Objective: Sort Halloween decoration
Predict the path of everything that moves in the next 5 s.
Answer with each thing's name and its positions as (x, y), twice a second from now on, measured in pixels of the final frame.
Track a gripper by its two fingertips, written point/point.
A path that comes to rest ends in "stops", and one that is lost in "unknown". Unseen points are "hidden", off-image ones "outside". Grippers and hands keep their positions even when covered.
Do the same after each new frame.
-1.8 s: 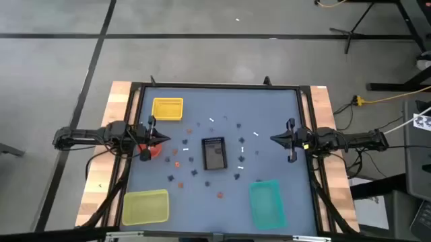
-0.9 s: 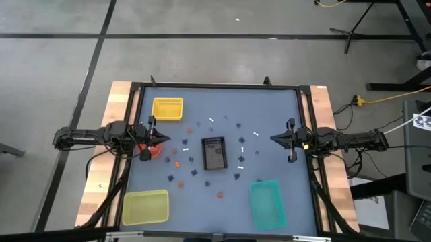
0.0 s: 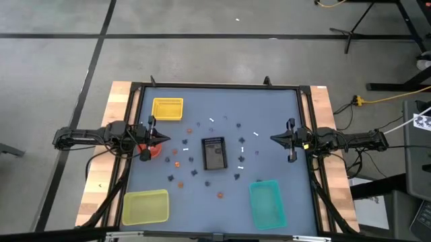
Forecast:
robot's right gripper: (270, 138)/(270, 138) (271, 137)/(271, 136) (274, 136)/(273, 129) (267, 140)/(267, 130) (257, 149)/(256, 139) (256, 155)/(255, 146) (258, 157)/(256, 149) stops

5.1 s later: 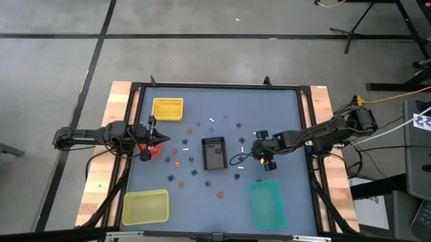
small purple decoration: hidden hidden hidden hidden hidden hidden (209, 113) (193, 106) (177, 100) (172, 96) hidden
robot's right gripper: (257, 155)/(256, 150) (257, 155)/(256, 151) (257, 155)/(256, 151) (257, 154)/(256, 152) (256, 153)/(256, 152) (239, 146)/(239, 146) (217, 121)/(218, 121) (195, 105)/(196, 104) (173, 99)/(173, 99) (174, 96)/(175, 95) (174, 99)/(176, 92)

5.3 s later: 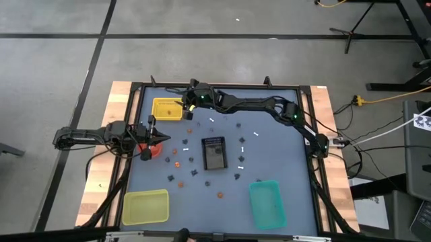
robot's right gripper: (176, 100)/(178, 93) (194, 99)/(195, 92) (229, 104)/(229, 96) (245, 126)/(246, 119) (242, 142)/(244, 136) (241, 136)/(245, 132) (239, 138)/(243, 134) (239, 141)/(243, 137) stops

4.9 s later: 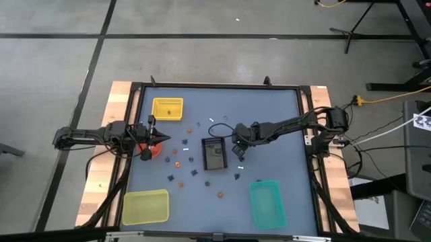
robot's right gripper: (240, 142)/(244, 137) (240, 142)/(244, 138) (240, 142)/(244, 138) (240, 142)/(244, 138) (241, 141)/(243, 139) (240, 141)/(243, 138) (228, 139)/(230, 135) (218, 149)/(219, 144) (218, 151)/(219, 146) stops

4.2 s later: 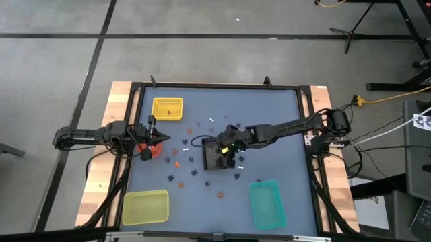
robot's left gripper: (170, 138)/(170, 138) (170, 138)/(170, 138) (170, 135)/(170, 136) (168, 126)/(169, 132) (172, 125)/(172, 130) (179, 114)/(182, 119) (193, 121)/(195, 125) (190, 129)/(193, 133) stops
robot's right gripper: (218, 152)/(219, 146) (217, 154)/(219, 145) (217, 154)/(219, 145) (218, 153)/(220, 144) (228, 142)/(230, 132) (243, 133)/(246, 123) (254, 133)/(257, 124) (255, 136)/(258, 127) stops

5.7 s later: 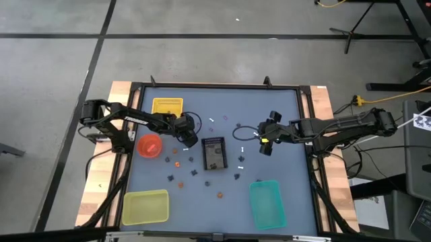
robot's left gripper: (188, 131)/(190, 133) (189, 131)/(190, 133) (189, 131)/(190, 133) (188, 130)/(190, 132) (175, 138)/(177, 140) (149, 144)/(151, 146) (147, 142)/(150, 145) stops
robot's right gripper: (255, 136)/(258, 127) (255, 136)/(258, 127) (255, 136)/(258, 127) (255, 136)/(258, 127) (255, 137)/(258, 128) (255, 137)/(258, 128) (255, 137)/(258, 128) (255, 136)/(258, 127) (255, 133)/(259, 124) (255, 134)/(259, 125) (257, 127)/(261, 119)

